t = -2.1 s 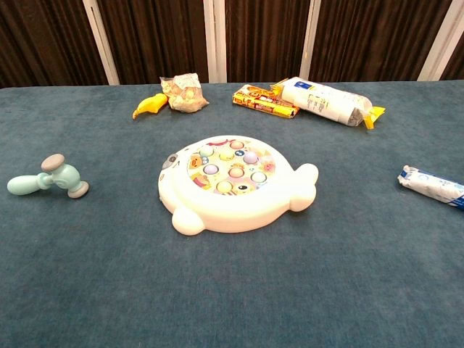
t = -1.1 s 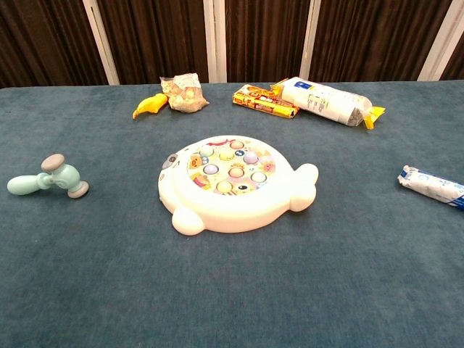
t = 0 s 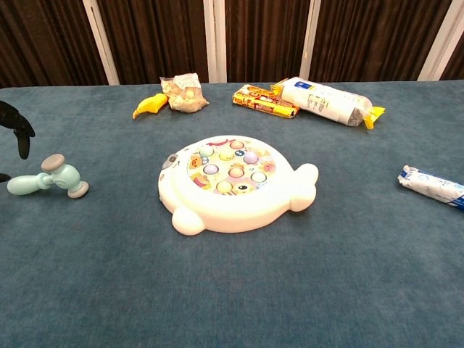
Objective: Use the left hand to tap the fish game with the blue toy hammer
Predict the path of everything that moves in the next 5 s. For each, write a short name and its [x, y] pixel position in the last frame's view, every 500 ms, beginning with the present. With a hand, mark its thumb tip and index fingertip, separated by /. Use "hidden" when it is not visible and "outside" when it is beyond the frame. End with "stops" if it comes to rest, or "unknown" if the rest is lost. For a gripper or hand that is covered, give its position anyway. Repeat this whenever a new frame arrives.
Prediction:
light blue toy hammer: [50, 180] [50, 180] [50, 180] [50, 180] [50, 181] [56, 174] [73, 155] [103, 131] [153, 103] [181, 115] [180, 122]
left robot hand: [9, 178]/[24, 157] [33, 181]/[44, 166] [44, 183]/[55, 165] [53, 186]/[61, 169] [53, 187]/[59, 171] [59, 179]/[64, 165] [77, 161]/[80, 147] [107, 137]/[111, 122] [158, 109]/[165, 93] [190, 120]/[197, 105] [189, 127]/[196, 111]

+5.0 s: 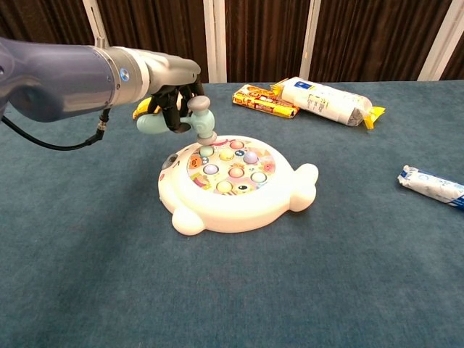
light blue toy hammer: [180, 122] [180, 132] [193, 121] [201, 127] [205, 132] [194, 120] [150, 120] [81, 160] [71, 182] [74, 186] [72, 187]
left robot hand: [189, 127]/[196, 111] [189, 136]/[194, 122] [203, 124]/[210, 110] [213, 130]/[220, 114] [217, 134]/[223, 119] [207, 122]/[213, 108] [162, 122]/[169, 107] [91, 163]/[99, 148] [81, 186]/[89, 170] [81, 192]/[89, 174] [76, 197]/[87, 174]

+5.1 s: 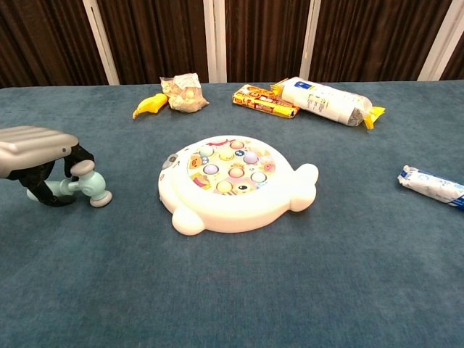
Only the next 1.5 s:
left robot hand: [75, 199]/[86, 174] [66, 199]/[81, 173] [47, 196]/[65, 167] [26, 192]/[49, 159]

